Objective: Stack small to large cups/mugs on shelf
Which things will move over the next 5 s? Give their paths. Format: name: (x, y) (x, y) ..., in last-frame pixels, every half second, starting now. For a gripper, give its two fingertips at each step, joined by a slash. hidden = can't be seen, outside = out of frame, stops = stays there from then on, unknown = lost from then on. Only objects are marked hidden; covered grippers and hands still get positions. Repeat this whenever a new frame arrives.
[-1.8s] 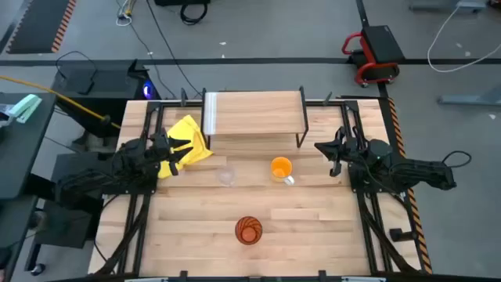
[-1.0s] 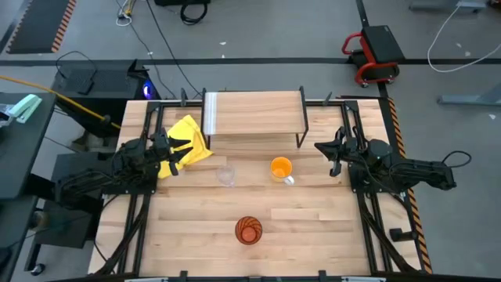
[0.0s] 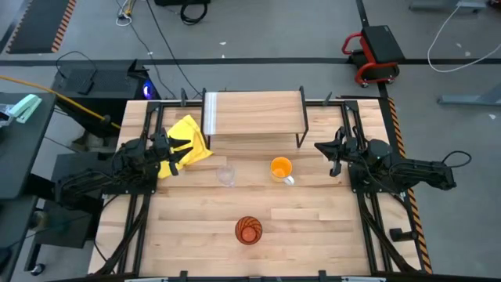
robot's left gripper: (191, 141)/(193, 147) (191, 141)/(193, 147) (191, 141)/(193, 147) (191, 141)/(193, 147) (190, 139)/(192, 145) (186, 140)/(186, 147) (191, 138)/(191, 146) (205, 147)/(207, 153) (210, 164)/(212, 168) (218, 163)/(219, 166) (219, 165)/(222, 169)

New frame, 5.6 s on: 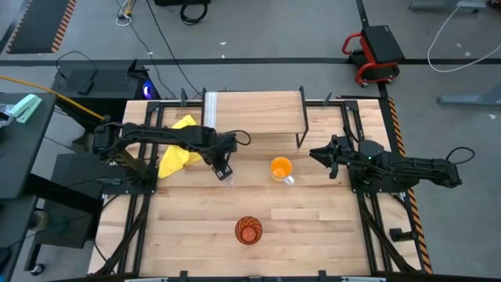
clear plastic cup: (227, 176) (227, 176) (227, 176) (224, 175) (221, 175) (225, 165) (222, 140) (220, 124) (221, 118) (222, 113) (224, 112)
robot's left gripper: (219, 161)/(223, 167) (219, 164)/(222, 170) (220, 164)/(221, 167) (220, 164)/(221, 164) (218, 164)/(218, 164) (223, 151)/(223, 151) (226, 121)/(226, 121) (218, 108)/(218, 108) (216, 99)/(216, 100) (220, 100)/(220, 100) (220, 95)/(221, 97)

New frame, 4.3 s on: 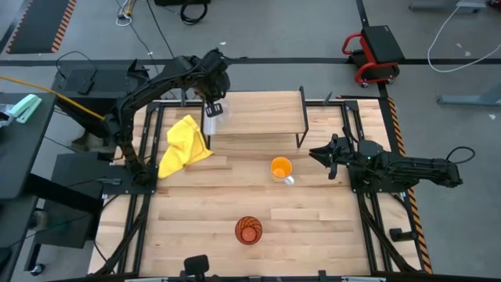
robot's left gripper: (219, 99)/(219, 99) (220, 99)/(220, 99) (221, 93)/(222, 97) (214, 90)/(216, 94) (201, 98)/(204, 101) (199, 115)/(201, 117) (208, 111)/(209, 114) (216, 111)/(218, 112) stops
robot's right gripper: (309, 154)/(309, 150) (309, 154)/(309, 150) (309, 154)/(309, 150) (309, 152)/(310, 149) (305, 135)/(306, 131) (268, 108)/(268, 108) (246, 102)/(246, 102) (241, 103)/(242, 103) (237, 113)/(237, 113) stops

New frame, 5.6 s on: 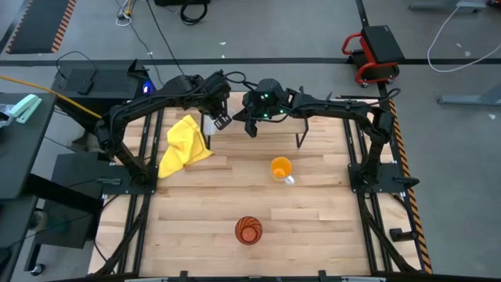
robot's left gripper: (219, 109)/(220, 111) (215, 109)/(217, 111) (213, 109)/(215, 110) (214, 108)/(216, 110) (206, 114)/(207, 116) (199, 133)/(200, 135) (203, 151)/(205, 154) (200, 167)/(202, 169) (199, 175)/(201, 177) (205, 179)/(206, 181) (206, 179)/(207, 180)
robot's right gripper: (233, 118)/(233, 118) (236, 118)/(236, 118) (242, 111)/(242, 111) (239, 112)/(239, 112) (247, 116)/(248, 115) (279, 131)/(279, 130) (308, 150)/(309, 149) (308, 169)/(310, 165) (308, 179)/(309, 177) (296, 175)/(298, 173) (285, 178)/(286, 176)

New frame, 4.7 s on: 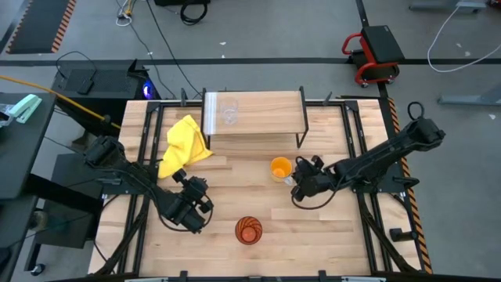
orange mug with white handle: (282, 170) (272, 168) (271, 167) (271, 167) (270, 167) (268, 167) stops
robot's left gripper: (205, 179)/(206, 180) (207, 178)/(208, 179) (221, 174)/(221, 175) (232, 171)/(233, 173) (237, 179)/(238, 180) (244, 179)/(244, 180) (254, 183)/(254, 185) (259, 182)/(259, 185) (259, 185)/(259, 188) (261, 182)/(261, 186) (262, 182)/(262, 186)
robot's right gripper: (291, 176)/(293, 174) (281, 176)/(282, 174) (279, 176)/(281, 174) (278, 177)/(279, 174) (282, 182)/(283, 179) (276, 177)/(277, 174) (267, 180)/(269, 178) (273, 181)/(274, 179) (280, 188)/(281, 185) (279, 187)/(280, 185) (275, 181)/(276, 178)

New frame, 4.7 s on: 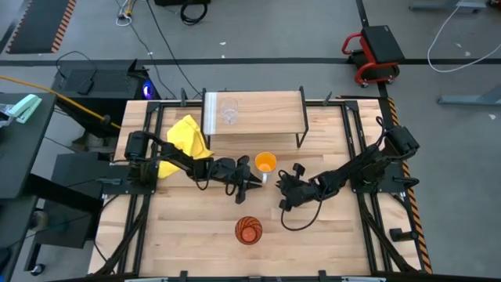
orange mug with white handle: (265, 166) (265, 166) (264, 166) (264, 166) (267, 167) (269, 167) (270, 164) (270, 163) (270, 164) (273, 165) (276, 162)
robot's left gripper: (262, 182)/(262, 186) (262, 182)/(262, 186) (263, 180)/(263, 185) (265, 181)/(265, 185) (271, 181)/(271, 186) (271, 181)/(271, 185) (272, 180)/(272, 183) (273, 180)/(273, 183) (272, 181)/(272, 183) (275, 182)/(275, 184) (279, 180)/(279, 182)
robot's right gripper: (276, 185)/(277, 182) (272, 178)/(273, 175) (265, 179)/(266, 177) (264, 179)/(265, 177) (267, 180)/(268, 177) (267, 180)/(268, 177) (276, 180)/(277, 177) (283, 181)/(284, 179) stops

